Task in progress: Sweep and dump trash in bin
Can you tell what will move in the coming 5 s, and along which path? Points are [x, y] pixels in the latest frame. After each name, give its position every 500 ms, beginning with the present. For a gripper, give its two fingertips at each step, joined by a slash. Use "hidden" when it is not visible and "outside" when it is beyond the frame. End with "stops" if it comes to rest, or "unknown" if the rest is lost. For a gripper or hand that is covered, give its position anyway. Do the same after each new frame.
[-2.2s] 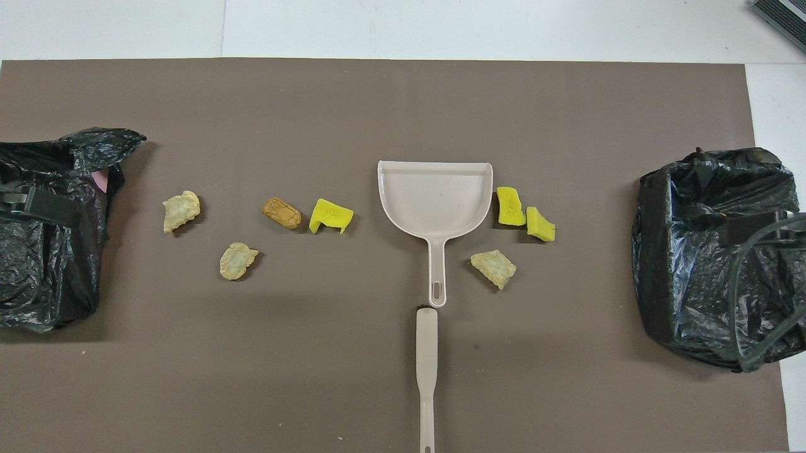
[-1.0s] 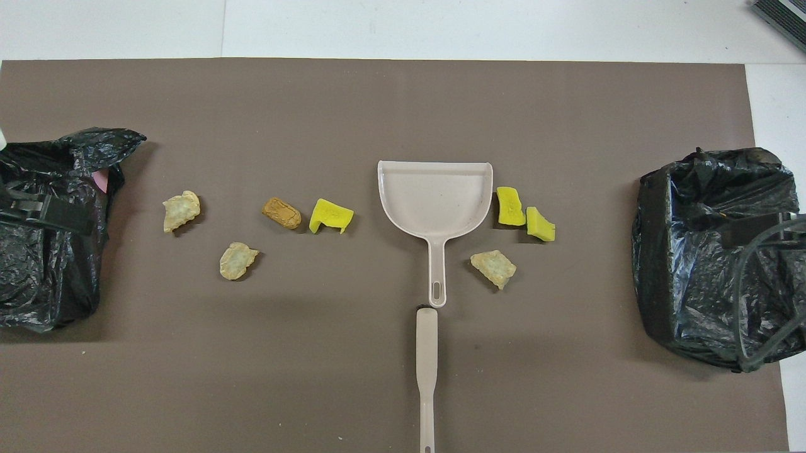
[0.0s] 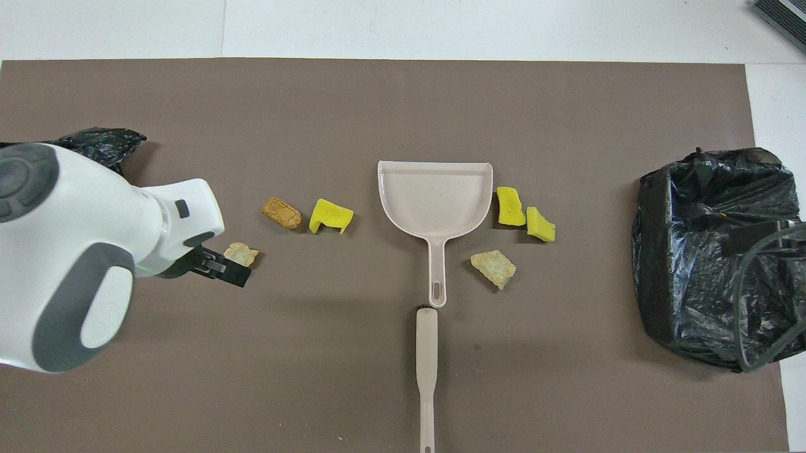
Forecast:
beige hand brush: [427, 379] [427, 379] [427, 379] [427, 379] [427, 379] [418, 373] [383, 351] [304, 310] [195, 264] [142, 245] [173, 252]
pale bread chunk: hidden [181, 210] [181, 210] [181, 210] [181, 210] [181, 210] [181, 210] [181, 210] [181, 210] [181, 210] [211, 214]
robot's left gripper: [243, 275]/[192, 256] [344, 315]/[296, 296] [419, 371]/[369, 354] [440, 406]/[392, 392] [449, 424]/[402, 413] [429, 414]/[416, 412] [393, 388]/[378, 388] [319, 324]/[304, 327] [207, 275]/[192, 279] [127, 270]/[113, 271] [176, 276]/[163, 274]
robot's right gripper: [803, 249]/[728, 247] [802, 250]/[728, 247] [803, 252]/[728, 249] [800, 255]/[726, 253] [797, 259]/[723, 259] [796, 262]/[723, 262] [792, 257]/[719, 257] [757, 251]/[685, 252] [544, 210]/[487, 205] [464, 237]/[416, 233] [462, 267]/[418, 266]

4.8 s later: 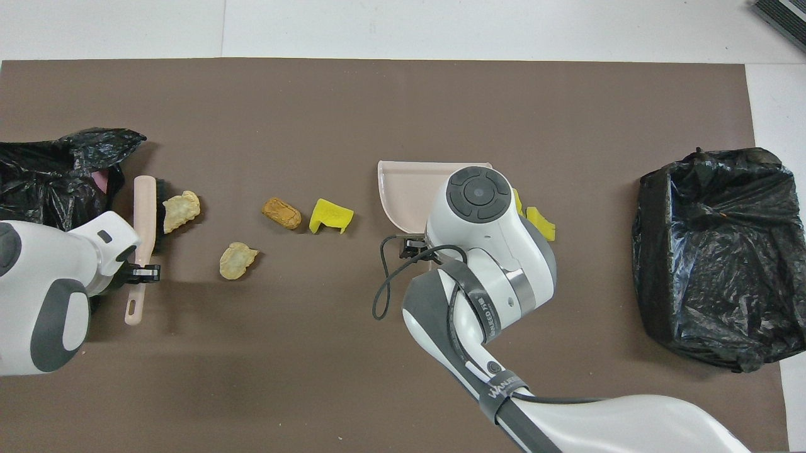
beige dustpan: [436, 214] [436, 214] [436, 215] [444, 197] [449, 219] [455, 233] [461, 245] [440, 253] [409, 261] [399, 266] [396, 267]
beige hand brush: [141, 248] [214, 256] [279, 279] [264, 268] [241, 266] [263, 272] [283, 279] [299, 275] [341, 283] [351, 292] [309, 303]
pale bread chunk: [181, 210] [248, 219] [313, 230] [306, 229] [306, 229] [306, 229] [316, 232] [329, 232] [372, 248] [383, 261] [381, 265]
pale bread piece with orange-striped crust: [238, 260] [242, 262] [298, 288] [296, 291] [296, 291] [297, 290] [299, 291] hidden [297, 293] hidden hidden
brown nugget: [282, 213] [287, 212] [330, 209] [336, 211] [336, 211] [336, 211] [341, 211] [347, 209] [383, 218] [397, 229] [398, 232]
notched yellow sponge piece: [331, 215] [331, 215] [363, 214] [373, 230] [373, 231] [374, 232] [374, 233] [373, 234] [401, 251] [411, 270] [409, 277]
robot's left gripper: [149, 275]/[135, 275] [215, 281]/[201, 280] [282, 306]/[269, 304] [268, 292]/[255, 291] [247, 299]/[233, 299] [262, 298]/[249, 298] [301, 310]/[288, 309] [302, 302]/[289, 301] [343, 309]/[331, 306] [362, 325]/[349, 321] [317, 328]/[303, 329]
robot's right gripper: [463, 258]/[417, 256] [450, 270]/[428, 269] [457, 268]/[442, 270] [504, 239]/[493, 250] [514, 235]/[509, 250] [522, 236]/[519, 252] [544, 235]/[542, 251] [505, 249]/[503, 264] [471, 265]/[468, 280] [464, 269]/[461, 284] [462, 268]/[459, 284]

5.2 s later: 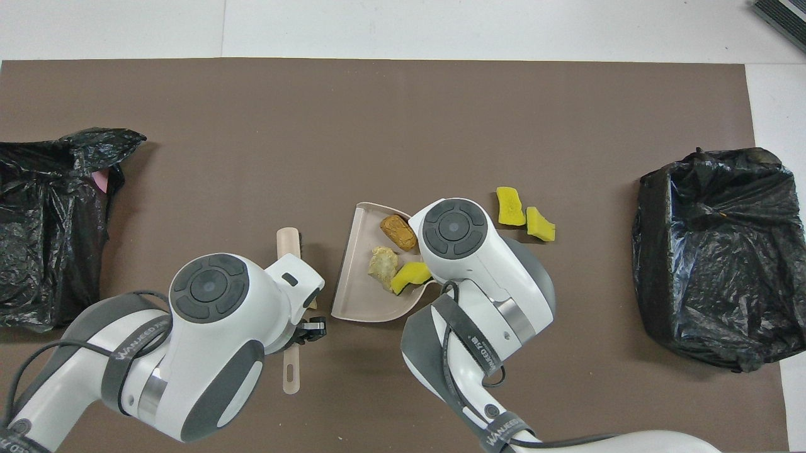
beige dustpan: [395, 267] [390, 271] [390, 271] [390, 271] [390, 271] [408, 265] [442, 256] [513, 236] [662, 240] [775, 256] [789, 275]
beige hand brush: [290, 308] [261, 330] [312, 341] [344, 335] [335, 322] [312, 323] [305, 334] [347, 360] [372, 370] stops
pale bread chunk: [383, 266] [379, 269] [379, 269] [381, 269] [387, 268] [404, 263] [438, 255] [507, 235] [653, 241] [772, 259] [765, 269]
pale bread piece with orange-striped crust: hidden [300, 293] [331, 292] [368, 278] [372, 289] [386, 288] [419, 280] [485, 261] [631, 270] [744, 288] [752, 307]
brown nugget: [399, 232] [392, 235] [392, 235] [392, 235] [392, 235] [410, 230] [446, 220] [519, 198] [664, 201] [778, 212] [763, 229]
notched yellow sponge piece: [409, 277] [405, 281] [405, 281] [406, 281] [408, 282] [427, 277] [464, 268] [538, 253] [690, 258] hidden [801, 283]
robot's left gripper: [302, 335]/[288, 337] [271, 355]/[257, 358] [321, 368]/[308, 368] [354, 363]/[340, 362] [356, 352]/[341, 352] [301, 346]/[286, 349] [298, 356]/[284, 359] [363, 390]/[349, 393] [385, 403]/[371, 406] [395, 391]/[357, 400] [368, 315]/[321, 329]
robot's right gripper: [462, 270]/[459, 285] [458, 271]/[456, 286] [458, 271]/[456, 286] [458, 271]/[456, 286] [458, 271]/[456, 287] [460, 272]/[458, 287] [508, 262]/[506, 279] [593, 252]/[589, 270] [755, 250]/[752, 269] outside outside

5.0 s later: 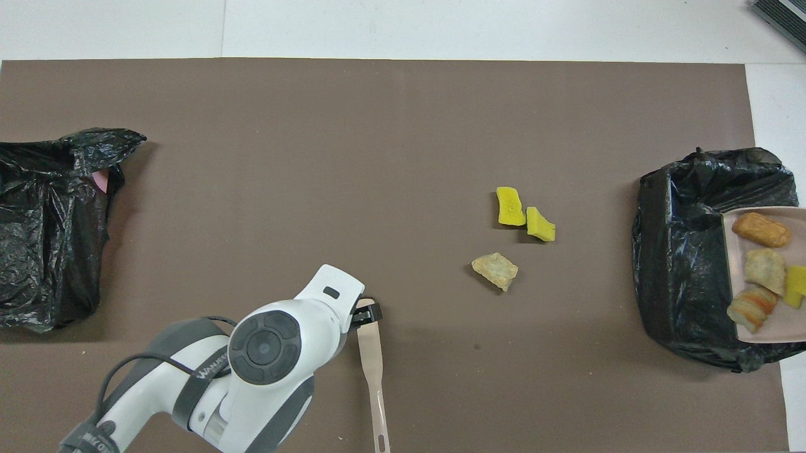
beige dustpan: [788, 276] [777, 256] [801, 258] [748, 244] [614, 204] [496, 166] [405, 147] [369, 158] [370, 167] stops
pale bread chunk: [764, 269] [708, 303] [705, 306] [705, 306] [705, 306] hidden [705, 306] stops
pale bread piece with orange-striped crust: [752, 307] [704, 272] [700, 269] [700, 269] [700, 269] hidden [700, 269] stops
brown nugget: [762, 229] [691, 215] [713, 200] [700, 205] hidden hidden [700, 205] stops
notched yellow sponge piece: [801, 283] [746, 269] [735, 272] hidden [751, 277] hidden [752, 277] stops
robot's left gripper: [367, 314]/[320, 328] [296, 249]/[246, 254] [210, 224]/[151, 222] [151, 231]/[87, 227] [140, 232]/[75, 228] [133, 235]/[66, 228] [122, 233]/[55, 228] [117, 233]/[50, 228] [117, 228]/[50, 223] [184, 203]/[121, 198] [278, 198]/[222, 191]
robot's right gripper: outside outside outside outside [691, 272]/[670, 284] [510, 234]/[491, 237] [403, 211]/[386, 211] [379, 218]/[363, 218] [394, 229]/[357, 230] [399, 314]/[345, 321] [404, 385]/[356, 397]

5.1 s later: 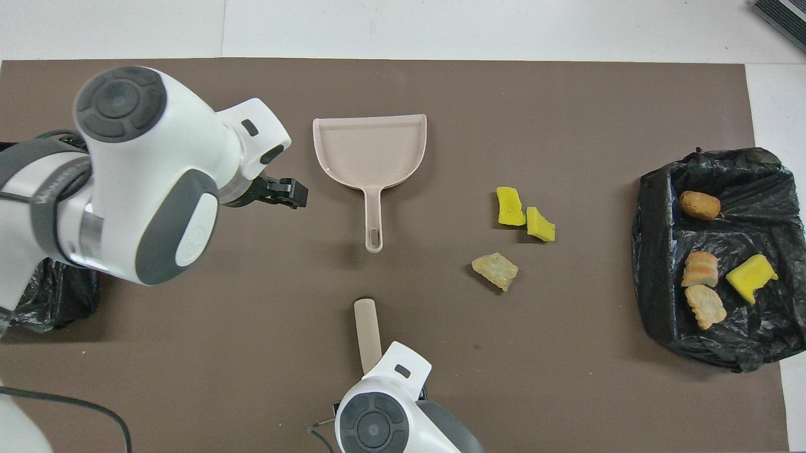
beige dustpan: [370, 167] [370, 167] [370, 167] [370, 167] [368, 164] [350, 150] [334, 152] [347, 195] [380, 253] [401, 268] [407, 261]
beige hand brush: [371, 372] [373, 372] [382, 373] [416, 366] [491, 320] [562, 261] [584, 232] [560, 246] [521, 261] [476, 259] [498, 243]
small yellow sponge piece: [510, 206] [510, 206] [510, 206] [510, 206] [510, 206] [510, 206] [510, 206] [506, 206] [480, 207] [444, 204] [466, 192]
small yellow sponge piece: [540, 225] [540, 225] [540, 225] [540, 225] [540, 225] [540, 225] [540, 225] [532, 228] [496, 236] [446, 233] [459, 219]
beige bread chunk: [495, 271] [495, 271] [495, 271] [495, 271] [495, 271] [495, 271] [495, 271] [495, 271] [488, 273] [473, 270] [477, 259]
robot's left gripper: [296, 200]/[242, 193] [355, 202]/[306, 198] [396, 216]/[349, 215] [396, 214]/[359, 213] [383, 211]/[367, 211] [347, 193]/[331, 192] [299, 200]/[283, 192] [290, 231]/[281, 217] [322, 282]/[319, 265] [348, 298]/[343, 282] [353, 290]/[349, 275]
robot's right gripper: [406, 389]/[358, 401] [404, 405]/[362, 417] [392, 408]/[379, 411] [438, 409]/[424, 413] [499, 362]/[484, 364] [574, 297]/[559, 299] [601, 260]/[587, 262] [587, 278]/[574, 282] [533, 297]/[521, 299] [484, 297]/[472, 298] [496, 282]/[483, 284]

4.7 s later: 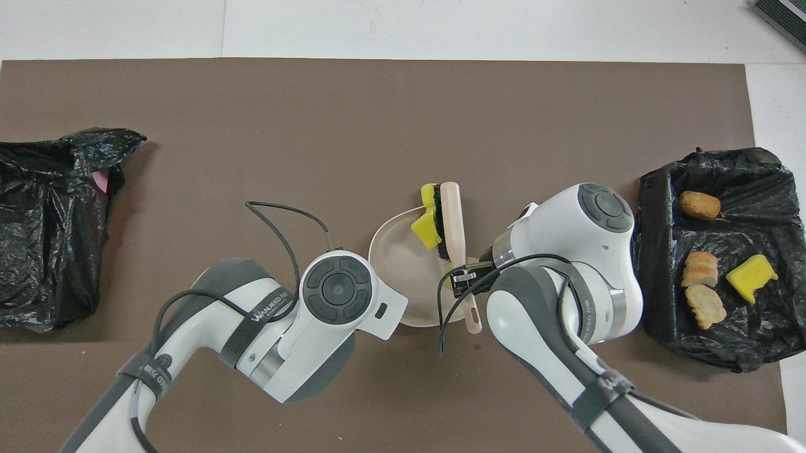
beige dustpan: [405, 268] [408, 257] [407, 263] [406, 267] [408, 266] [409, 266] [409, 266] [392, 247] [355, 212] [294, 180] [198, 162]
beige hand brush: [458, 255] [519, 238] [506, 260] [501, 272] [529, 251] [507, 258] [458, 277] [507, 301] [496, 333] [457, 346] [435, 352]
small yellow sponge piece: [431, 201] [486, 187] [488, 204] [484, 217] [459, 219] [437, 225] [420, 230] [406, 212] [371, 176] [314, 140] [225, 121]
small yellow sponge piece: [427, 229] [478, 215] [493, 235] [499, 250] [476, 250] [450, 255] [426, 259] [414, 237] [378, 203] [322, 171] [229, 154]
beige bread chunk: [467, 267] [482, 255] [474, 259] [465, 265] [450, 273] [434, 282] [421, 288] [409, 270] [372, 237] [312, 208] [215, 193]
robot's left gripper: [349, 296]/[344, 280] [350, 281]/[346, 266] [343, 285]/[339, 269] [350, 297]/[346, 281] [352, 296]/[348, 280] [353, 295]/[348, 280] [352, 295]/[348, 279] [335, 275]/[330, 259] [294, 241]/[289, 226] [223, 204]/[218, 187] [95, 188]/[92, 170]
robot's right gripper: [468, 290]/[457, 292] [536, 275]/[523, 277] [542, 305]/[530, 308] [497, 310]/[485, 313] [526, 292]/[513, 293] [537, 290]/[525, 294] [479, 314]/[467, 317] [526, 344]/[511, 345] [515, 388]/[499, 389] [464, 393]/[450, 394] [443, 393]/[430, 393]

